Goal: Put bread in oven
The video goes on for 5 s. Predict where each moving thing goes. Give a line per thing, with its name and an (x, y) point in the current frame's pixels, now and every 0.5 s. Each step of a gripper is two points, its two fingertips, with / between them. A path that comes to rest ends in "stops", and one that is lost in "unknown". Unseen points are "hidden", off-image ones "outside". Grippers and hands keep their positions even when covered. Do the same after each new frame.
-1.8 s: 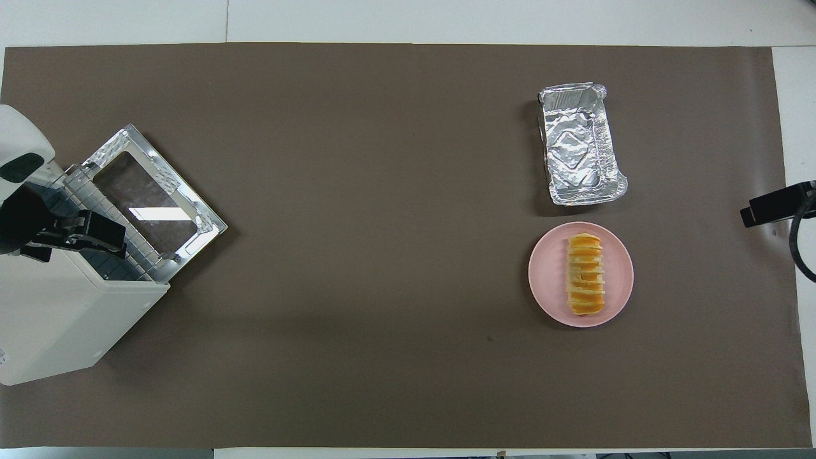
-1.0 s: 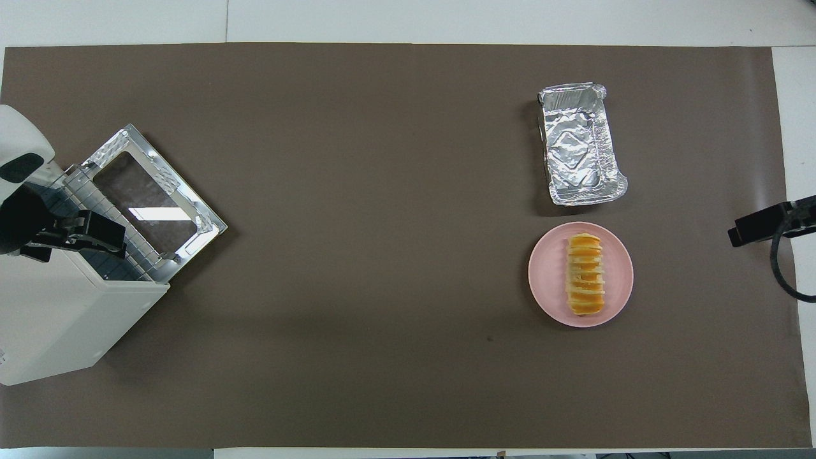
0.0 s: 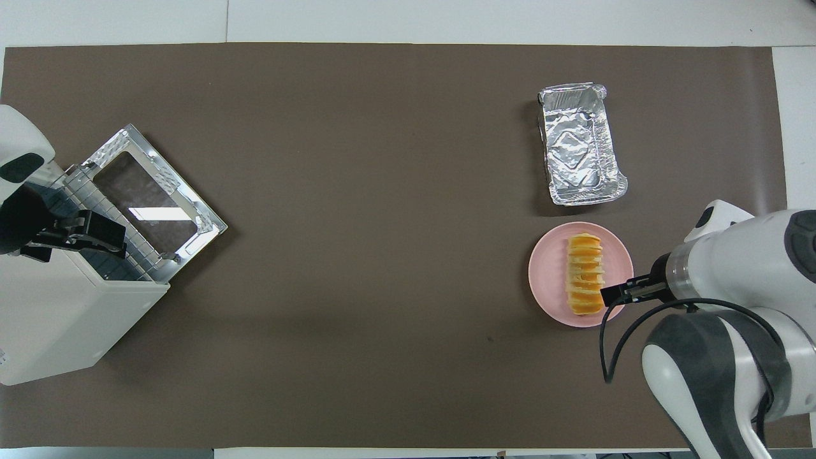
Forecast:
ridged golden bread: (585, 274) (585, 274) (585, 274) (584, 274) (584, 273) (596, 256) (601, 218) (592, 178) (581, 149) stops
robot's right gripper: (660, 279)/(607, 292) (615, 247)/(569, 259) (603, 245)/(559, 256) (590, 250)/(568, 255) (583, 252)/(575, 254) (592, 235)/(588, 236) (601, 176)/(596, 178) (595, 135)/(590, 136) (581, 117)/(576, 118) (578, 124)/(572, 126) (617, 119)/(577, 128)

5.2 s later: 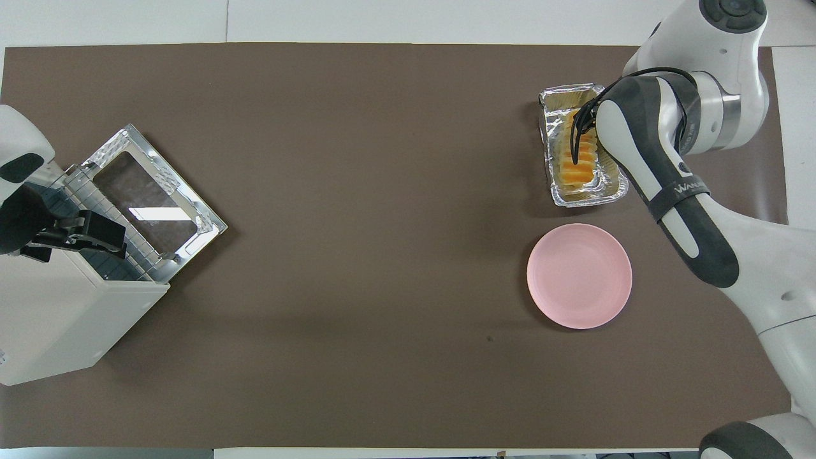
ridged golden bread: (576, 148) (576, 148) (579, 147) (590, 147) (590, 147) (582, 162) (510, 182) (378, 242) (366, 256) stops
aluminium foil tray: (581, 145) (581, 145) (584, 145) (593, 144) (593, 144) (582, 159) (508, 178) (373, 240) (361, 256) stops
robot's left gripper: (123, 250)/(55, 254) (123, 250)/(55, 254) (123, 250)/(55, 254) (123, 250)/(55, 254) (123, 250)/(55, 254) (123, 250)/(55, 254) (123, 250)/(55, 254) (123, 250)/(55, 254) (123, 250)/(55, 254) (149, 252)/(80, 252) (215, 242)/(147, 244)
robot's right gripper: (629, 115)/(585, 127) (641, 109)/(600, 123) (630, 119)/(601, 130) (614, 126)/(614, 126) (615, 127)/(615, 127) (607, 135)/(606, 136) (503, 171)/(502, 171) (412, 220)/(411, 220) (396, 238)/(395, 238) (398, 241)/(396, 241) (428, 235)/(389, 238)

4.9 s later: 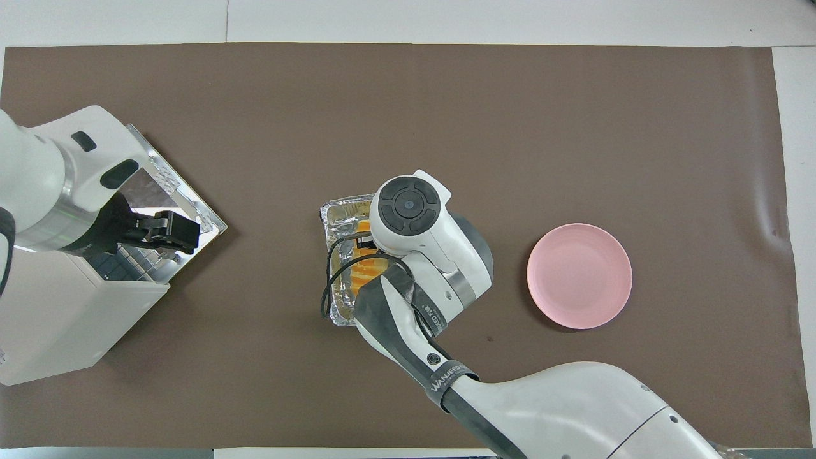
ridged golden bread: (369, 259) (369, 259) (369, 259) (369, 259) (369, 259) (375, 261) (267, 215) (162, 208) (130, 218) (107, 223) (99, 223)
aluminium foil tray: (363, 260) (363, 260) (363, 260) (363, 260) (363, 260) (370, 261) (264, 215) (157, 210) (126, 218) (102, 222) (93, 222)
robot's left gripper: (209, 243)/(140, 245) (213, 239)/(145, 243) (320, 226)/(260, 237) (420, 240)/(374, 253) (419, 247)/(391, 257) (407, 255)/(400, 258) (311, 197)/(310, 198) (184, 188)/(184, 188) (148, 198)/(148, 198) (134, 203)/(133, 203) (133, 205)/(133, 206)
robot's right gripper: (415, 241)/(386, 244) (484, 209)/(433, 209) (594, 172)/(541, 178) (700, 158)/(640, 171) (781, 174)/(710, 186) (786, 175)/(714, 187) (791, 176)/(719, 189) (798, 176)/(725, 190) outside/(748, 195) outside/(769, 212) outside/(757, 236)

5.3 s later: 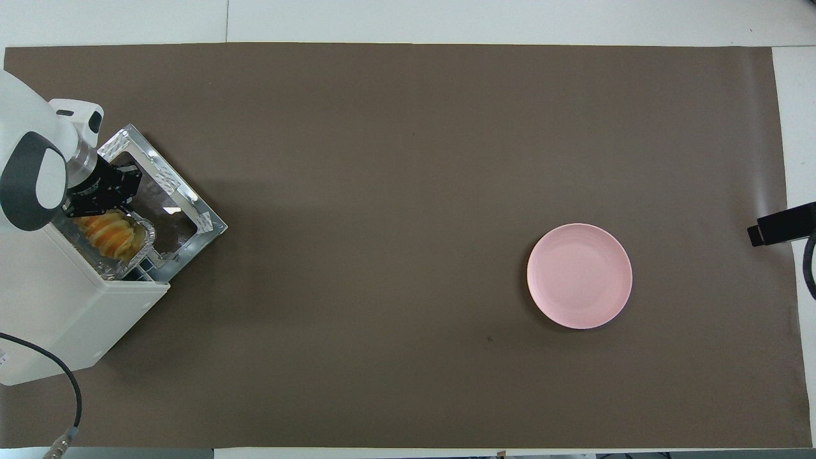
ridged golden bread: (98, 226) (84, 235) (82, 235) stops
aluminium foil tray: (92, 223) (78, 224) (77, 224) stops
robot's left gripper: (127, 213)/(126, 214) (120, 221)/(119, 221) (132, 218)/(113, 227) (130, 187)/(79, 211) (103, 204)/(44, 224) (90, 219)/(27, 235) (105, 227)/(41, 240) (87, 239)/(21, 252) (78, 240)/(11, 251) (84, 238)/(18, 248) (115, 240)/(49, 243)

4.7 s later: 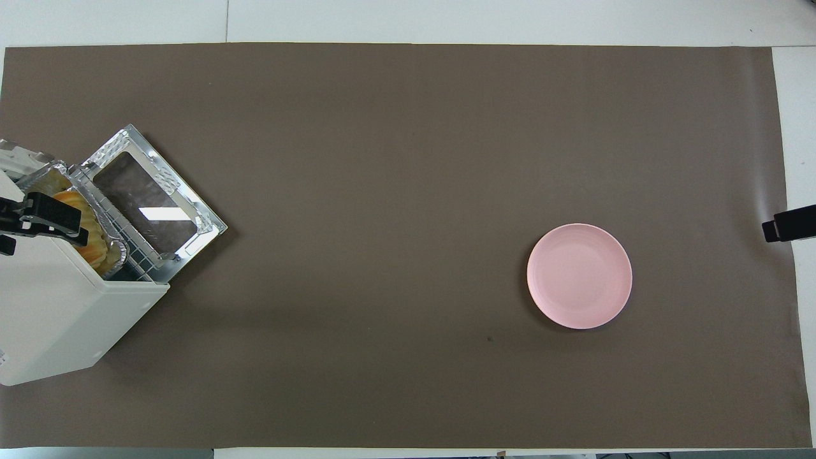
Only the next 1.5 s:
robot's left gripper: (85, 238)/(19, 248) (128, 239)/(62, 239) (126, 229)/(61, 230) (126, 207)/(60, 208)

